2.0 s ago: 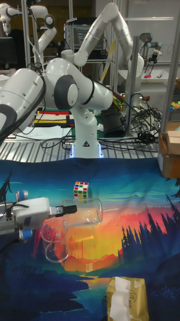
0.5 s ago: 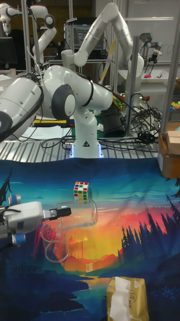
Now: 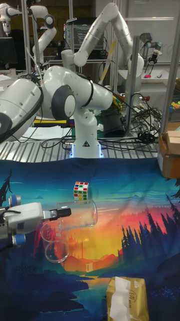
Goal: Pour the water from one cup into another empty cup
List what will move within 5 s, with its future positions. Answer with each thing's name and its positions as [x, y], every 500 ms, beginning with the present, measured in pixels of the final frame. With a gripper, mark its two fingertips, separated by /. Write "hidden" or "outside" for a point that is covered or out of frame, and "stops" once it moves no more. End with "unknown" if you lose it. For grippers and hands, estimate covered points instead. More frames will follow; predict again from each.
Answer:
clear glass beaker: [77, 215] [77, 214] [77, 214] [77, 213] [77, 213] [76, 213] [75, 214] [73, 214] stops
robot gripper: [71, 212]/[70, 213] [70, 211]/[70, 212] [70, 210]/[69, 212] [70, 210]/[69, 212] [70, 210]/[69, 212] [69, 210]/[68, 212] [67, 211]/[67, 213] [66, 212]/[65, 213] stops

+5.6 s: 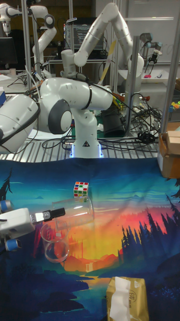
clear glass beaker: [73, 213] [73, 213] [73, 214] [73, 214] [73, 214] [75, 213] [80, 209] [85, 206] [93, 202] [102, 198] [105, 198]
robot gripper: [65, 211]/[64, 213] [65, 211]/[64, 213] [65, 211]/[64, 213] [66, 211]/[65, 213] [67, 211]/[66, 213] [71, 208]/[70, 210] [79, 204]/[77, 205] [86, 199]/[84, 201] [98, 195]/[95, 197] [110, 191]/[107, 192] [116, 193]/[112, 194]

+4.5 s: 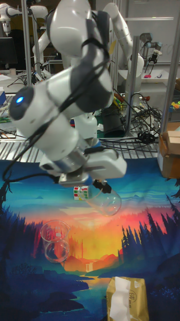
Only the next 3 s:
clear glass beaker: [102, 198] [105, 198] [106, 201] [106, 208] [106, 215] [105, 221] [104, 226]
robot gripper: [110, 191]/[107, 192] [116, 193]/[112, 194] [118, 197]/[115, 197] [118, 205]/[115, 205] [118, 213]/[115, 213] [118, 220]/[114, 219] [117, 225]/[113, 224]

